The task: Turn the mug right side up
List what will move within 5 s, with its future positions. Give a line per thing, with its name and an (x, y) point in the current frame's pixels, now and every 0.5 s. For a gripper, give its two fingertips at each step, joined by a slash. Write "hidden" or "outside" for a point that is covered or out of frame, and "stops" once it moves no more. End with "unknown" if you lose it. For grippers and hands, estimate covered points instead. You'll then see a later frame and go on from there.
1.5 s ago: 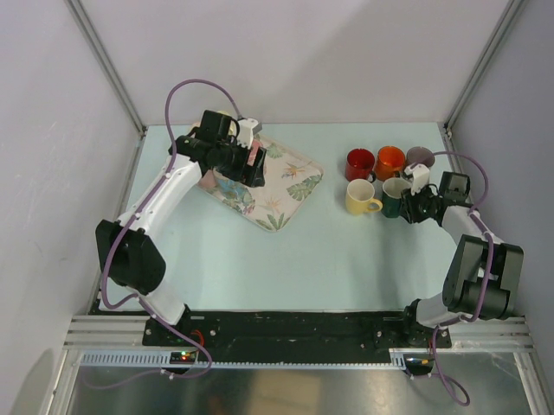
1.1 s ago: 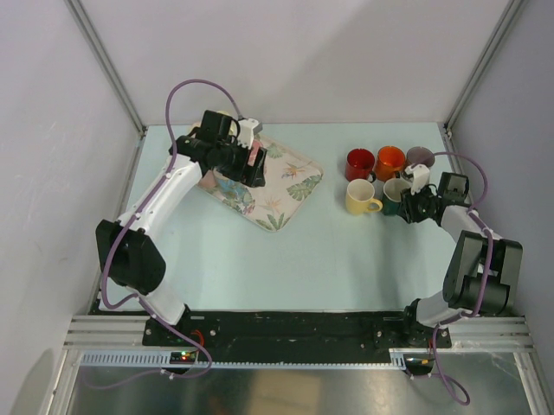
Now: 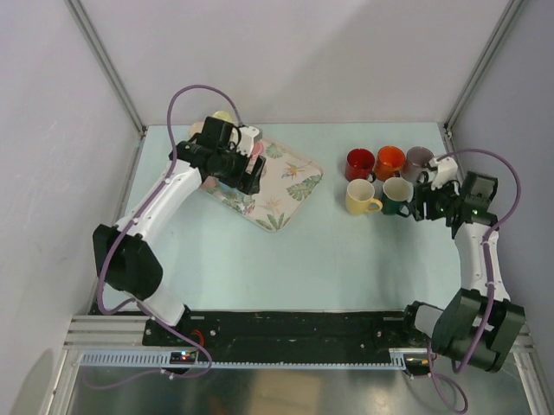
pink patterned mug: (252, 162) (252, 162) (252, 162) (260, 167) (279, 179) (285, 182) (285, 182) (284, 175) (282, 167) (280, 163) (279, 163)
robot's left gripper: (236, 179)/(259, 190) (218, 160)/(242, 170) (237, 138)/(260, 145) (244, 145)/(265, 149) (271, 164)/(285, 169) (255, 155)/(274, 161) (248, 147)/(264, 154) (256, 172)/(268, 180) (258, 181)/(271, 189) (251, 168)/(267, 177) (223, 146)/(245, 153)
robot's right gripper: (408, 205)/(426, 200) (349, 192)/(362, 179) (340, 186)/(353, 175) (337, 186)/(351, 174) (333, 187)/(346, 175) (316, 191)/(329, 178) (299, 185)/(313, 178) (296, 184)/(310, 179) (294, 164)/(308, 161) (303, 166)/(323, 162) (275, 170)/(296, 165)

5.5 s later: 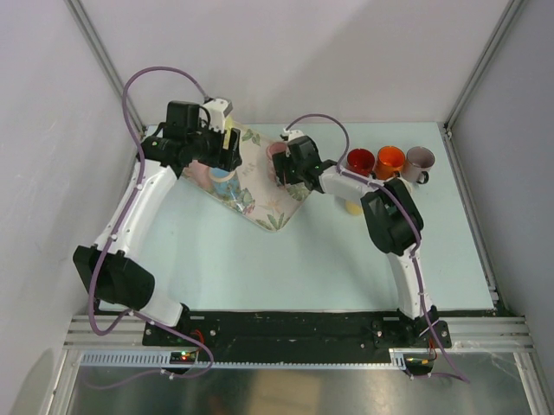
pink patterned mug: (279, 163) (282, 161) (283, 160) (283, 160) (283, 160) (286, 162) (282, 165) (274, 159) (281, 156) (276, 169) (271, 183)
robot's left gripper: (218, 153)/(241, 161) (218, 155)/(241, 163) (218, 155)/(241, 163) (219, 155)/(242, 163) (218, 158)/(241, 166) (221, 159)/(243, 169) (241, 175)/(254, 200) (256, 153)/(264, 176) (268, 151)/(268, 151) (263, 159)/(263, 159) (258, 170)/(258, 170)
robot's right gripper: (278, 179)/(296, 174) (293, 181)/(305, 173) (288, 176)/(295, 170) (291, 179)/(298, 173) (293, 179)/(298, 175) (295, 180)/(297, 179) (287, 183)/(288, 184) (278, 178)/(279, 180) (285, 174)/(285, 176) (283, 171)/(283, 182) (281, 158)/(289, 162)

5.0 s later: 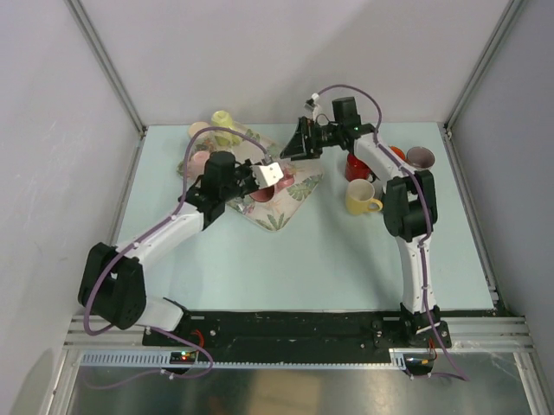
pink patterned mug: (270, 184) (272, 189) (273, 191) (274, 193) (284, 202) (324, 201) (391, 173) (434, 187) (432, 193) (425, 195) (426, 195)
robot's left gripper: (259, 172)/(259, 172) (265, 178)/(265, 178) (266, 182)/(266, 182) (268, 183)/(268, 183) (268, 171)/(279, 182) (250, 153)/(268, 164) (251, 151)/(269, 161) (251, 152)/(270, 162) (249, 160)/(267, 170) stops
robot's right gripper: (282, 156)/(292, 158) (306, 151)/(317, 128) (301, 200)/(296, 176) (294, 199)/(290, 185) (300, 201)/(299, 196) (331, 208)/(332, 203) (405, 184)/(409, 182) (457, 194)/(462, 193) (441, 206)/(445, 205) (433, 206)/(437, 204) (432, 211)/(439, 207)

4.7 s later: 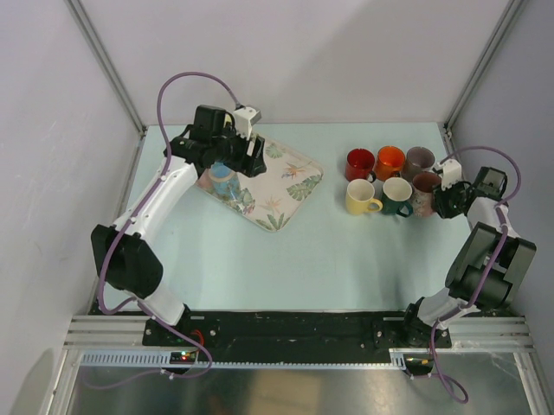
blue patterned mug: (224, 178) (224, 178) (224, 178) (224, 178) (224, 178) (224, 178) (230, 179) (247, 182) (265, 187) (269, 190) (268, 193)
robot's left gripper: (247, 159)/(266, 169) (248, 159)/(267, 169) (250, 159)/(268, 170) (250, 161)/(268, 172) (248, 162)/(267, 173) (208, 153)/(235, 160) (206, 164)/(230, 164) (232, 167)/(251, 167) (259, 173)/(274, 181) (253, 163)/(276, 166) (259, 179)/(284, 182)
robot's right gripper: (434, 207)/(438, 205) (432, 211)/(440, 206) (432, 210)/(440, 205) (427, 207)/(436, 202) (429, 209)/(446, 199) (382, 184)/(399, 167) (362, 189)/(376, 170) (361, 191)/(375, 172) (360, 195)/(374, 177) (358, 199)/(372, 181) (357, 200)/(371, 181)

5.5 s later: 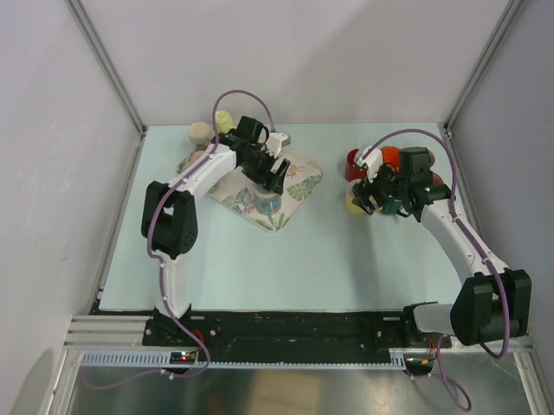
blue patterned mug: (267, 196) (265, 198) (262, 200) (261, 200) (261, 200) (263, 200) (262, 200) (264, 199) (271, 198) (268, 184) (290, 183)
robot's left gripper: (264, 181)/(281, 193) (263, 185)/(264, 209) (263, 173)/(266, 198) (233, 175)/(251, 191) (211, 185)/(234, 195) (210, 184)/(233, 195) (210, 185)/(233, 196) (211, 182)/(233, 194) (223, 177)/(240, 204) (244, 173)/(255, 203) (251, 172)/(259, 201)
robot's right gripper: (352, 201)/(366, 182) (347, 204)/(360, 184) (344, 205)/(356, 185) (309, 194)/(315, 172) (285, 196)/(284, 177) (291, 223)/(288, 209) (282, 211)/(284, 197) (283, 209)/(283, 205) (283, 195)/(284, 193) (277, 183)/(278, 184) (274, 178)/(275, 180)

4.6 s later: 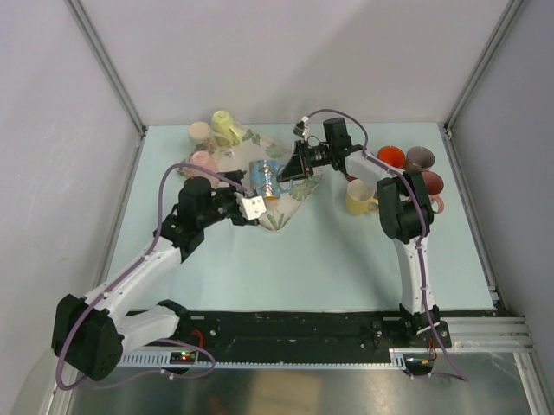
blue patterned mug: (267, 179) (291, 184) (289, 187) (287, 186) (288, 183) (288, 181) (288, 177) (291, 175) (282, 176) (260, 179) (237, 182)
robot's left gripper: (247, 173)/(257, 203) (254, 171)/(259, 199) (254, 170)/(264, 197) (266, 180)/(279, 205) (279, 170)/(294, 193) (275, 166)/(289, 185) (270, 164)/(282, 179) (279, 161)/(287, 176) (282, 168)/(286, 176) (266, 161)/(266, 161) (253, 156)/(253, 156)
robot's right gripper: (278, 179)/(279, 180) (275, 177)/(275, 178) (273, 179)/(273, 180) (268, 176)/(269, 177) (271, 169)/(272, 170) (274, 165)/(275, 166) (286, 160)/(286, 161) (291, 159)/(291, 161) (291, 161)/(292, 163) (285, 170)/(292, 180) (301, 162)/(307, 170)

